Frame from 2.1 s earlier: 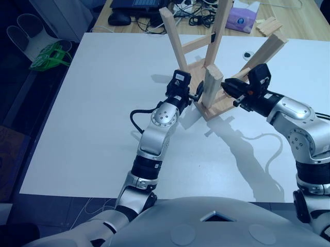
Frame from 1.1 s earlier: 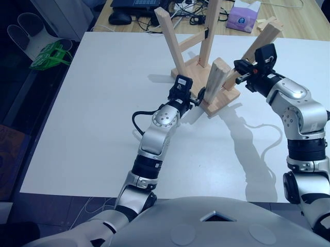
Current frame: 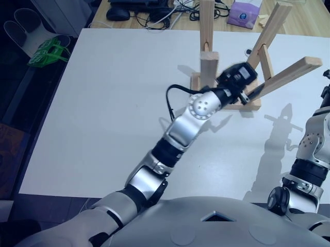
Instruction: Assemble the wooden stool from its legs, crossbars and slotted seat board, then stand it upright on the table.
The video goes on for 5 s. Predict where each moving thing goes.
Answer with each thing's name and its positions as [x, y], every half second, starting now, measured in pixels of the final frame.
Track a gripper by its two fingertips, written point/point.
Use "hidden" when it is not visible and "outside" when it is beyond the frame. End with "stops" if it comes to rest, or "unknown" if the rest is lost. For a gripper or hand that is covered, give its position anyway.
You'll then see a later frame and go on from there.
wooden stool: [239, 65] [226, 68] [226, 68] [226, 68] [226, 70] [225, 72] [220, 71] [220, 71] [227, 75] [238, 77] [240, 78]
left gripper: [241, 70]/[265, 84] [188, 114]/[201, 131] [181, 107]/[189, 117] [174, 99]/[177, 102] [180, 102]/[182, 104] [190, 108]/[192, 109] [195, 110]/[197, 112] [177, 96]/[179, 98] [177, 101]/[179, 103] [185, 107]/[186, 109] [188, 108]/[189, 110]
right gripper: outside outside outside [246, 119]/[247, 117] [245, 121]/[246, 119] [244, 124]/[245, 122] [241, 125]/[242, 123] [242, 127]/[242, 125] [246, 127]/[246, 125] [261, 127]/[262, 125] [260, 125]/[261, 123]

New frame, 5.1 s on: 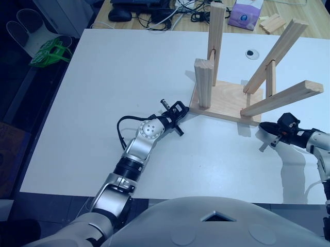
wooden stool: [240, 78] [237, 76] [234, 72] [231, 67] [232, 62] [231, 60] [231, 61] [230, 64] [230, 68] [231, 72] [234, 76]
left gripper: [188, 108]/[189, 110] [185, 105]/[186, 108] [181, 103]/[182, 105] [177, 98]/[178, 100] [176, 93]/[177, 95] [175, 88]/[176, 90] [175, 83]/[176, 85] [175, 79]/[176, 82] [175, 78]/[176, 80] [174, 85]/[175, 88] [177, 101]/[178, 103]
right gripper: [259, 125]/[260, 123] [256, 124]/[257, 121] [254, 127]/[255, 124] [253, 126]/[254, 123] [256, 120]/[257, 117] [258, 114]/[260, 111] [262, 108]/[263, 105] [265, 102]/[267, 99] [267, 100]/[268, 97] [265, 108]/[267, 105] [263, 119]/[265, 117]

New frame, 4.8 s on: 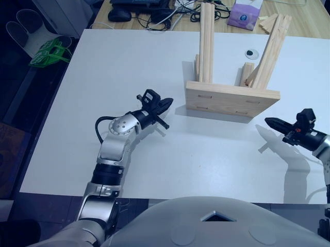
wooden stool: [234, 76] [234, 76] [234, 76] [234, 77] [232, 83] [234, 83] [232, 77] [230, 71] [230, 65] [231, 58] [231, 53]
left gripper: [172, 98]/[173, 100] [183, 105]/[184, 107] [184, 106]/[186, 108] [185, 107]/[186, 109] [180, 109]/[181, 112] [175, 106]/[176, 109] [172, 104]/[173, 107] [170, 101]/[171, 104] [168, 95]/[169, 98] [167, 87]/[168, 90] [167, 79]/[167, 82]
right gripper: [265, 120]/[266, 118] [261, 116]/[263, 114] [259, 116]/[260, 114] [256, 118]/[257, 116] [253, 128]/[254, 125] [251, 136]/[253, 133] [255, 131]/[257, 128] [259, 126]/[260, 123] [263, 121]/[264, 118] [266, 116]/[267, 112] [269, 108]/[271, 105]

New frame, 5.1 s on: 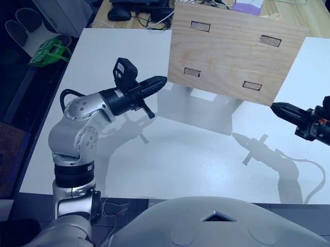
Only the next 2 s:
wooden stool: [232, 52] [232, 49] [231, 46] [248, 62] [248, 62]
left gripper: [167, 77]/[167, 81] [165, 71]/[166, 75] [164, 59]/[166, 62] [192, 56]/[193, 60] [158, 79]/[161, 80]
right gripper: [270, 107]/[272, 103] [273, 102]/[275, 98] [281, 89]/[284, 86] [268, 90]/[270, 86] [270, 92]/[273, 90]

